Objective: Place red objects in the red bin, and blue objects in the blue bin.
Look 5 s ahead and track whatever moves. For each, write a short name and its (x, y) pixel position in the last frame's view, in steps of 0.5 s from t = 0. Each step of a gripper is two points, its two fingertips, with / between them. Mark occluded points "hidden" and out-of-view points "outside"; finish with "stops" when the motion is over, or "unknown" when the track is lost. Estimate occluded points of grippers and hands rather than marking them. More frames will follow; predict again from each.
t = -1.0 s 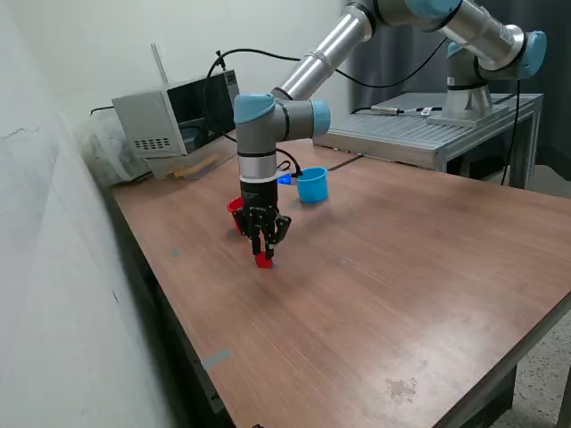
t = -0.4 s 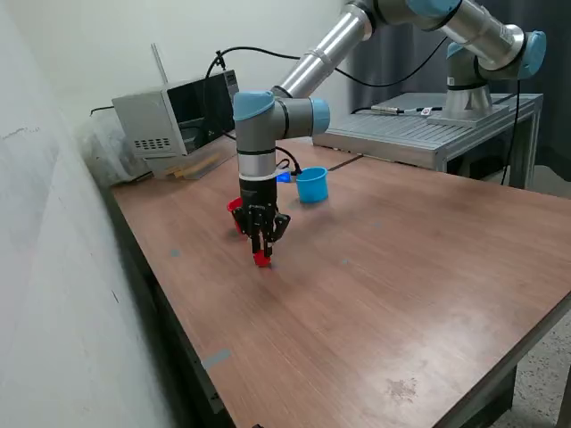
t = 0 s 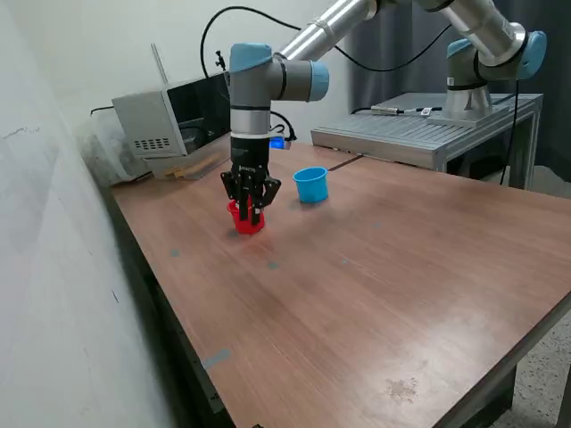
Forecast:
small red block: (251, 224) (246, 198) (245, 182) (248, 183) hidden hidden hidden hidden hidden hidden hidden
gripper: (250, 224)/(250, 224) (237, 183)/(237, 183) (246, 179)/(246, 179) (249, 181)/(249, 181) (249, 182)/(249, 182) (238, 174)/(259, 179) (259, 101)/(281, 103) outside outside outside outside

